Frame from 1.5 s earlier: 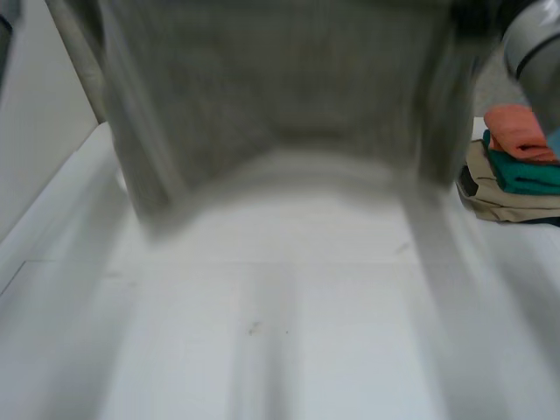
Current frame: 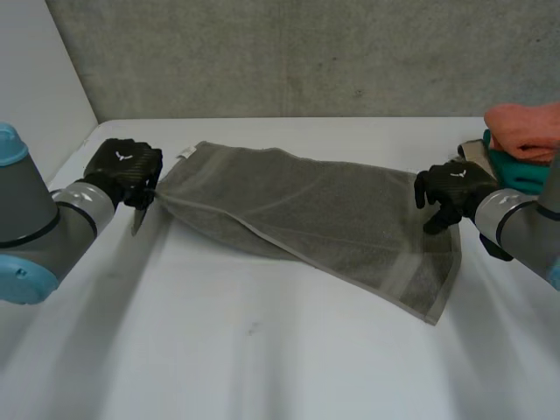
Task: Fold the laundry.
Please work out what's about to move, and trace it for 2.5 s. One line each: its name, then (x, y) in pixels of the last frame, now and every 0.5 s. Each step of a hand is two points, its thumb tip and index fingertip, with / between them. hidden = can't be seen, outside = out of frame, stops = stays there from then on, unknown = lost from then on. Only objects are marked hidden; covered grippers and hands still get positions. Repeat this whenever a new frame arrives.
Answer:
gray towel: (324, 217) (322, 216) (319, 211) (308, 250) (302, 261) (302, 249)
left black-gloved robot hand: (150, 196)/(155, 184) (156, 192)/(160, 180) (157, 194)/(161, 181) (140, 272)/(148, 258) (152, 258)/(162, 245) (179, 188)/(189, 177)
right black-gloved robot hand: (427, 229)/(420, 206) (426, 299)/(405, 257) (421, 293)/(407, 271) (455, 323)/(442, 309) (466, 292)/(455, 279) (458, 227)/(449, 214)

